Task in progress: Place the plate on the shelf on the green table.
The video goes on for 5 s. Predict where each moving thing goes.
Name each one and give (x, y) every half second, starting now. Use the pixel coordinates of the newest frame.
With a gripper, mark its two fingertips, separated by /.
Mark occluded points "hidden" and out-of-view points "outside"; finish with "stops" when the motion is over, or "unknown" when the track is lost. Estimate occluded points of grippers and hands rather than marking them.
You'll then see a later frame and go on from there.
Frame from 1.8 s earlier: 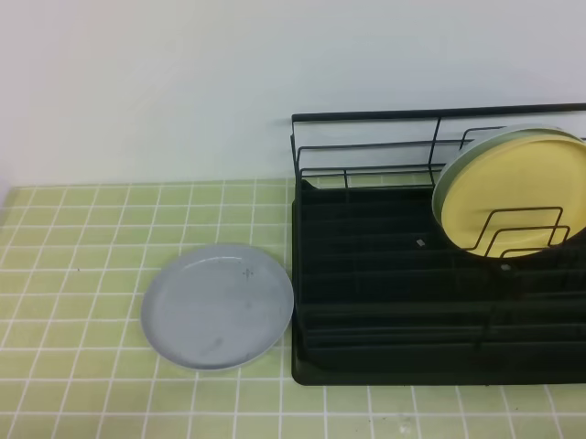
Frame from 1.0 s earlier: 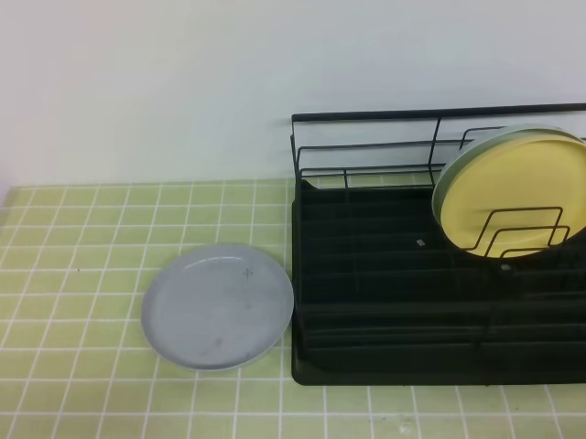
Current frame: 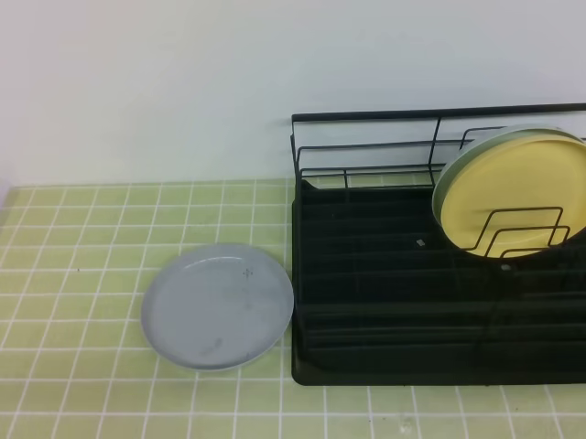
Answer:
left gripper: outside outside outside outside outside (153, 270)/(145, 221) (161, 275)/(161, 230) (172, 292)/(179, 249) (172, 290)/(182, 249) (167, 285)/(178, 246) (167, 287)/(178, 248)

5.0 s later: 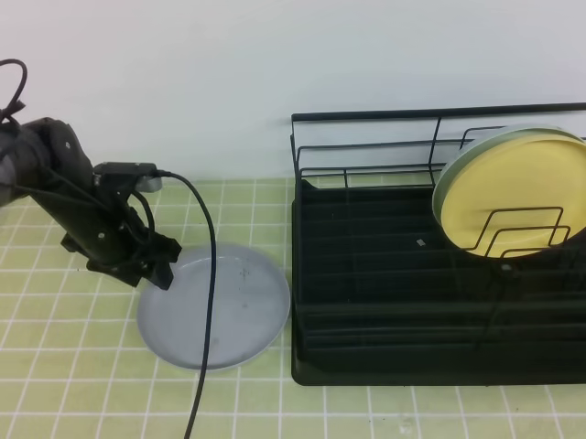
grey plate: (213, 306) (218, 308) (183, 286) (158, 84) (414, 38) (526, 80) (541, 56) (551, 81) (563, 126) (564, 129) (542, 139)
left gripper: (167, 287)/(178, 248) (162, 303)/(180, 268) (121, 256)/(152, 237) (73, 68)/(94, 57) (267, 8)/(289, 2) (394, 52)/(418, 38) (374, 66)/(432, 14) (362, 75)/(441, 0) outside outside outside

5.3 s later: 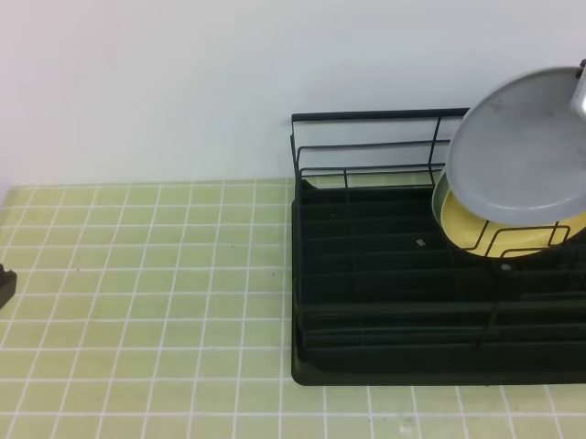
grey plate: (529, 145) (528, 156) (531, 207) (537, 215) (531, 220) stops
right gripper: outside outside outside outside (570, 186)/(580, 165) (553, 188)/(571, 157) (539, 184)/(564, 147) (534, 184)/(563, 143) (533, 172)/(562, 125) (524, 165)/(554, 118) (529, 187)/(554, 144)

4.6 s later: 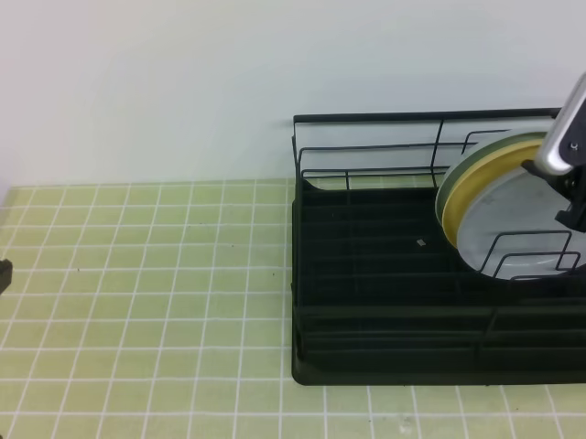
grey plate: (532, 220) (533, 223) (531, 224) (523, 221) (516, 220) stops
right gripper: (523, 164)/(552, 116) (531, 193)/(554, 150) (520, 201)/(542, 159) (494, 182)/(520, 137) (490, 171)/(518, 125) (513, 127)/(543, 84) outside outside outside outside outside

